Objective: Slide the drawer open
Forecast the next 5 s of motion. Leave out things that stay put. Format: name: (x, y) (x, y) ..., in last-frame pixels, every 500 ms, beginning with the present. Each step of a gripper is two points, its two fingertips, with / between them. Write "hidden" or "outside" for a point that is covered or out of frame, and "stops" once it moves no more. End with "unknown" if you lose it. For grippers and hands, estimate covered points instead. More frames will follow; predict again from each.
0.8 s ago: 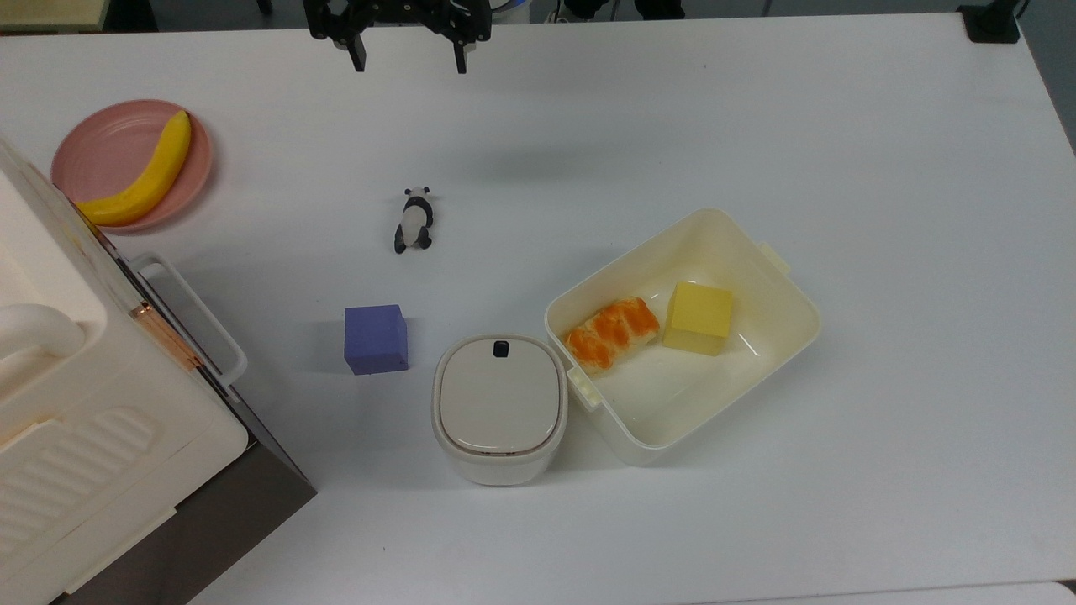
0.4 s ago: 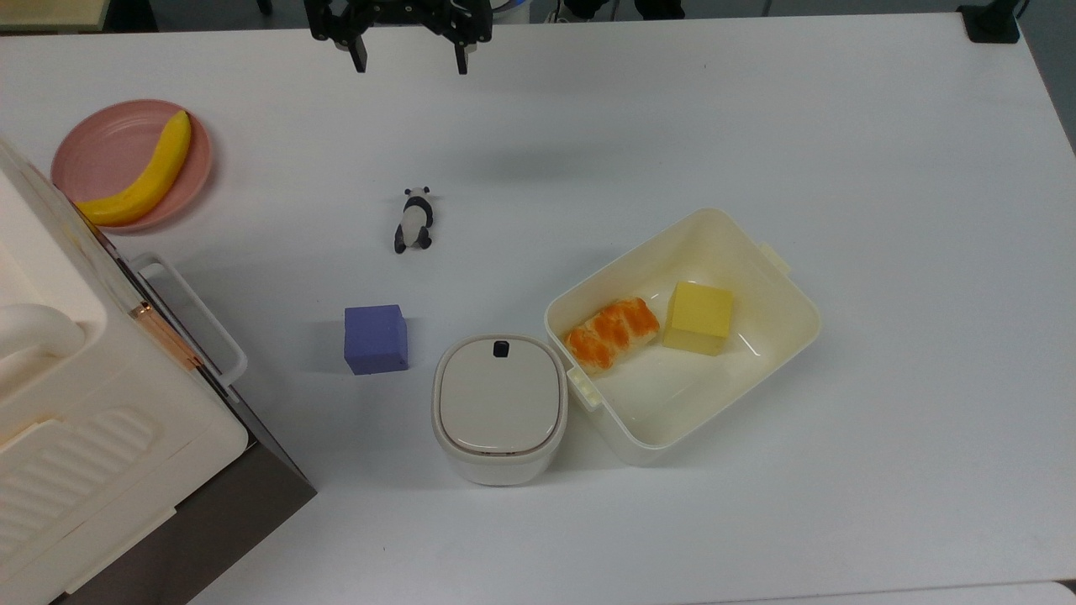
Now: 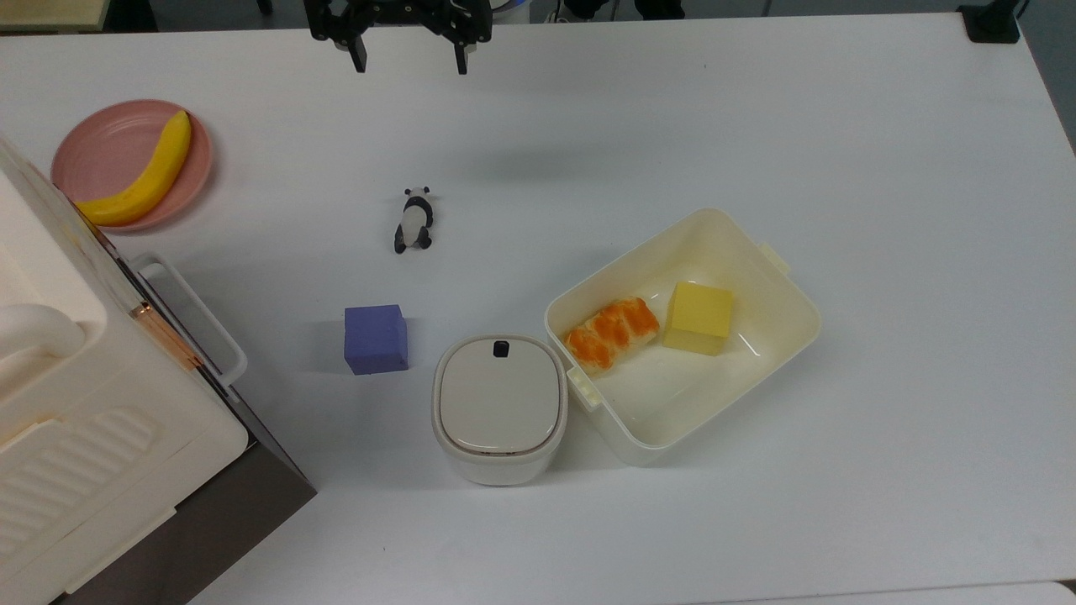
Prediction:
brown wooden drawer with white handle: (121, 363) (121, 363) (121, 363) (121, 363) (121, 363) (121, 363) (121, 363) (171, 332) (205, 310) stops
gripper: (367, 66)/(459, 68) (367, 66)/(459, 68) (378, 75)/(452, 77) (276, 144)/(351, 132) (235, 252)/(304, 237) (191, 295)/(260, 285) (180, 311)/(249, 301) (239, 288)/(303, 272) (333, 250)/(391, 226) (404, 211)/(470, 190) (436, 135)/(524, 142)

